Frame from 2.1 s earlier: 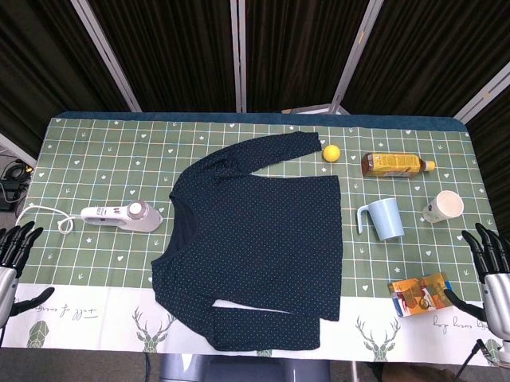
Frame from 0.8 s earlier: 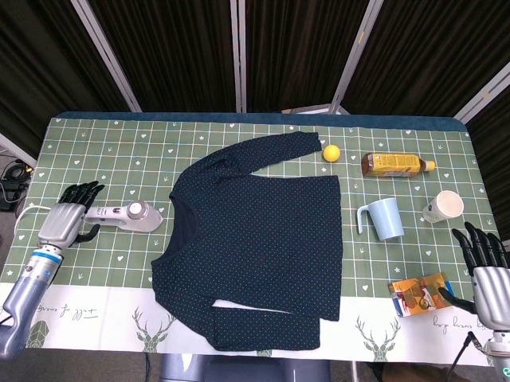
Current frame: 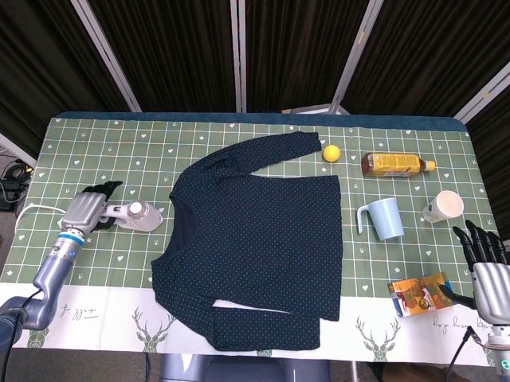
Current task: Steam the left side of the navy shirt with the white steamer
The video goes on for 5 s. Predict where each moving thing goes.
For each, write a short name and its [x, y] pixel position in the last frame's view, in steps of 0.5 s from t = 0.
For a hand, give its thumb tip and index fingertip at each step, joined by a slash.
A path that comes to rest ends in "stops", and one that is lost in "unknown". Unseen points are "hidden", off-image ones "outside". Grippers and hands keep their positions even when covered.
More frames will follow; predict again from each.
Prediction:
white handheld steamer: [125, 216] [123, 218] [132, 219] [185, 221] [225, 241] [225, 251] [226, 262] [226, 270] [214, 260] [202, 254] [205, 258]
left robot hand: [114, 220]/[122, 182] [114, 223]/[119, 203] [123, 224]/[128, 204] [170, 224]/[179, 202] [214, 240]/[225, 221] [214, 249]/[226, 232] [213, 259]/[226, 241] [214, 268]/[228, 250] [202, 260]/[216, 241] [190, 255]/[202, 235] [193, 258]/[206, 239]

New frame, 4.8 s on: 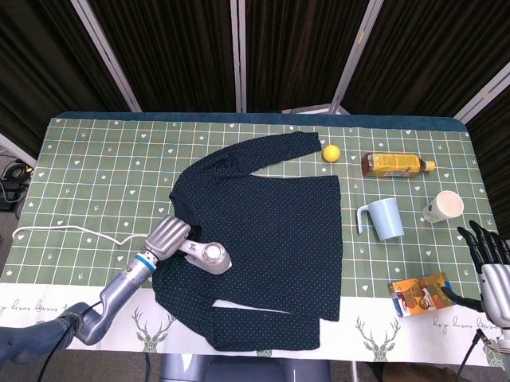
white handheld steamer: [198, 254] [216, 264] [230, 274] [218, 267] [200, 256] [201, 261] [212, 279] [203, 282] [188, 276] [178, 270] [182, 279]
left robot hand: [186, 255]/[198, 235] [203, 264]/[217, 244] [217, 272]/[232, 253] [205, 266]/[220, 247] [187, 256]/[200, 236] [189, 262]/[203, 242] [198, 278]/[214, 260] [189, 281]/[205, 262] [175, 276]/[190, 256] [165, 271]/[179, 251] [168, 278]/[183, 259]

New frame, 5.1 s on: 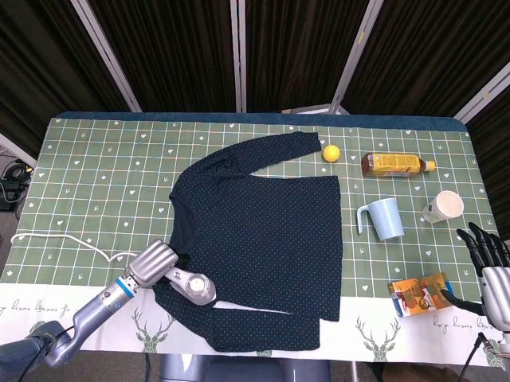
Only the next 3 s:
white handheld steamer: [184, 282] [196, 303] [192, 294] [152, 241] [126, 216] [131, 220] [132, 220]
left robot hand: [171, 281]/[186, 262] [180, 301]/[198, 283] [177, 291]/[195, 273] [139, 244]/[149, 224] [116, 222]/[120, 202] [124, 227]/[125, 201] [125, 228]/[128, 177]

